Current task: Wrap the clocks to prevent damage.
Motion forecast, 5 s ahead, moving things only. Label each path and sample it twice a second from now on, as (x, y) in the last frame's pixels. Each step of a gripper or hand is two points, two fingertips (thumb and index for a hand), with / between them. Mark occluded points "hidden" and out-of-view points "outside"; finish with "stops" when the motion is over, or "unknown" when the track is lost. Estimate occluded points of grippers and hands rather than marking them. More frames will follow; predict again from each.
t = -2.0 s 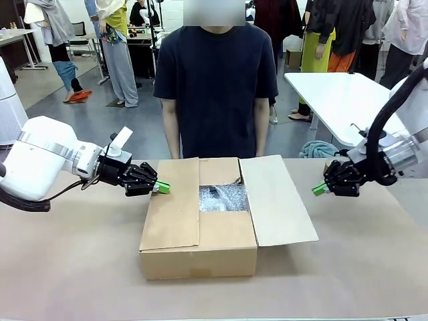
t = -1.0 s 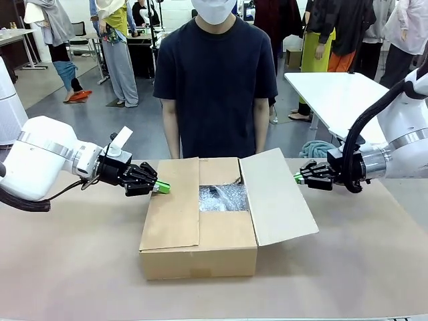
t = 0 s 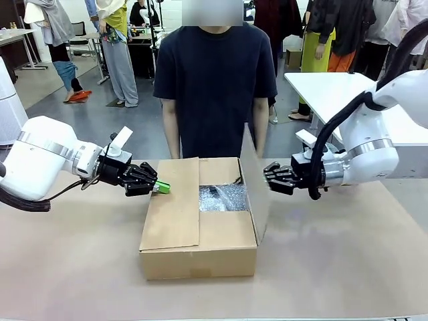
roll of brown packing tape: (342, 172) (342, 172) (342, 172) hidden hidden (226, 111) (219, 117) (213, 122) (205, 128) (202, 144) (198, 159)
hand on the left: outside outside outside outside (203, 152)/(203, 162) (218, 117)/(226, 125) (202, 114)/(204, 110) (197, 107)/(202, 100) (200, 114)/(204, 119) (196, 153)/(200, 159) (192, 191)/(195, 199)
hand on the right: outside outside (314, 141)/(322, 147) (308, 140)/(315, 147) (287, 131)/(291, 139) (229, 101)/(228, 103) (217, 101)/(212, 102) (203, 106)/(198, 114) (205, 108)/(207, 118) (200, 124)/(204, 136) (195, 140)/(202, 154)
robot's right gripper: (250, 182)/(250, 182) (242, 183)/(242, 183) (241, 187)/(241, 187) stops

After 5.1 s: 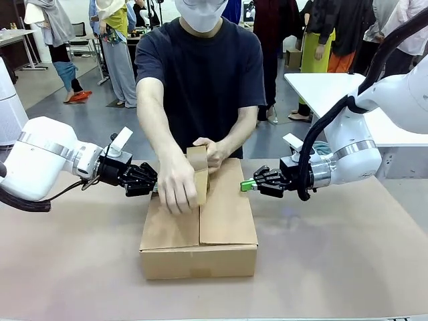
roll of brown packing tape: (197, 162) (196, 165) (196, 167) (197, 167) (197, 167) (197, 167) (197, 154) (198, 146) (197, 140) (198, 149) (199, 155)
hand on the left: (191, 199)/(195, 207) (192, 231)/(197, 238) (194, 252)/(200, 259) (195, 251)/(200, 260) (206, 245)/(203, 257) (223, 237)/(205, 262) (226, 236)/(205, 263) (225, 235)/(205, 263) (225, 235)/(205, 263) (224, 235)/(207, 268) (221, 202)/(211, 225)
hand on the right: (194, 144)/(201, 158) (195, 153)/(203, 165) (196, 158)/(205, 169) (197, 159)/(207, 170) (195, 158)/(206, 170) (190, 151)/(203, 164) (192, 136)/(201, 148) (200, 135)/(189, 147) (198, 126)/(187, 133) (199, 136)/(203, 145) (199, 145)/(206, 153)

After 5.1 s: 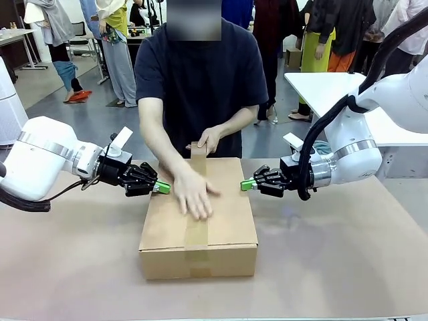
brown cardboard box: (199, 218) (199, 218) (199, 218) (199, 218) (199, 218) (199, 218) (199, 218) (199, 218) (199, 218) (199, 210) (207, 173)
roll of brown packing tape: (199, 156) (200, 156) (222, 148) (318, 156) (343, 173) stops
hand on the left: (221, 193)/(211, 214) (208, 157)/(214, 167) (204, 159)/(214, 166) (203, 156)/(208, 163) (191, 153)/(185, 159) (179, 164)/(175, 174) outside outside (160, 150)/(151, 166) (163, 155)/(157, 172) (182, 129)/(175, 142)
hand on the right: (199, 146)/(206, 154) (200, 150)/(207, 156) (221, 142)/(227, 150) (310, 145)/(319, 148) (311, 161)/(321, 163) (271, 159)/(280, 163) (251, 160)/(256, 168) (244, 155)/(252, 167) (241, 150)/(251, 167) (236, 151)/(246, 173) (241, 130)/(250, 148)
robot's left gripper: (170, 190)/(170, 190) (170, 190)/(170, 190) (170, 190)/(170, 190) (170, 190)/(170, 190) (170, 190)/(170, 190) (165, 181)/(165, 181) (117, 154)/(117, 154) (88, 141)/(88, 141) (94, 145)/(94, 145) (93, 145)/(94, 145) (89, 148)/(96, 141)
robot's right gripper: (241, 186)/(241, 186) (241, 186)/(241, 186) (241, 186)/(241, 186) (241, 186)/(241, 186) (241, 186)/(241, 186) (241, 184)/(241, 185) (255, 159)/(255, 159) (275, 147)/(275, 148) (272, 148)/(272, 148) (272, 147)/(272, 147) (275, 140)/(274, 153)

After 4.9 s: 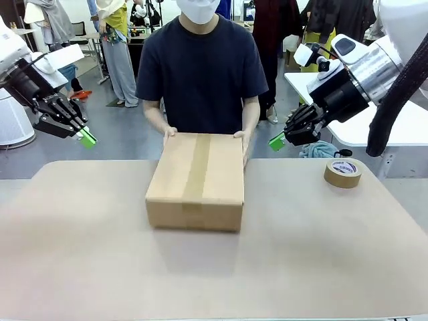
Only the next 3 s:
brown cardboard box: (197, 182) (249, 135) (298, 108) (333, 101) (357, 104) (370, 106) (370, 106)
hand on the left: (174, 134)/(165, 147) (215, 107)/(216, 120) (267, 93)/(276, 106) outside outside (349, 104)/(361, 115) (348, 104)/(361, 116)
hand on the right: (235, 136)/(244, 156) (264, 106)/(274, 114) (279, 86)/(290, 90) outside outside (332, 88)/(341, 92) (330, 90)/(338, 94)
robot's left gripper: (90, 147)/(96, 142) (77, 143)/(93, 129) (74, 144)/(92, 128) (71, 143)/(91, 126) (71, 142)/(91, 125) (52, 124)/(68, 109) (20, 122)/(32, 108)
robot's right gripper: (273, 144)/(273, 150) (275, 143)/(275, 157) (277, 143)/(277, 164) (277, 143)/(278, 165) (278, 140)/(279, 161) (321, 104)/(322, 116) (341, 118)/(343, 129)

